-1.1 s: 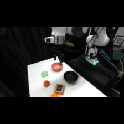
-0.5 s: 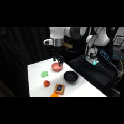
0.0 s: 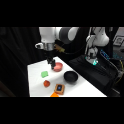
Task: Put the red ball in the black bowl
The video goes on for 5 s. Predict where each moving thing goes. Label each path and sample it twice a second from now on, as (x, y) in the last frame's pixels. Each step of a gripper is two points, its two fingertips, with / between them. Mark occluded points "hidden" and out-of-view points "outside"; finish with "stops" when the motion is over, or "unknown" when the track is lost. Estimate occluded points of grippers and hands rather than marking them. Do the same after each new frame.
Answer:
red ball: (47, 84) (47, 84) (47, 84) (47, 84) (47, 84) (47, 84) (47, 84) (47, 84) (46, 81) (45, 79) (47, 74)
black robot gripper: (49, 64)/(53, 69) (46, 68)/(49, 73) (44, 73)/(46, 77) (43, 77)/(44, 81) (44, 79)/(44, 83) (45, 81)/(45, 86) (45, 82)/(46, 87) (46, 83)/(46, 85) (45, 80)/(45, 83) (44, 78)/(45, 81) (46, 73)/(47, 75)

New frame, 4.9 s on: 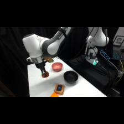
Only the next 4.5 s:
red ball: (45, 75) (51, 71) (58, 70) (63, 70) (66, 72) (68, 74) (69, 75) (70, 77) stops
black robot gripper: (44, 74)/(45, 76) (50, 71)/(52, 73) (57, 69)/(59, 71) (62, 69)/(64, 71) (64, 71)/(66, 73) (67, 73)/(69, 74) (68, 74)/(70, 76) (67, 74)/(71, 77) (66, 71)/(71, 75) (65, 67)/(70, 71)

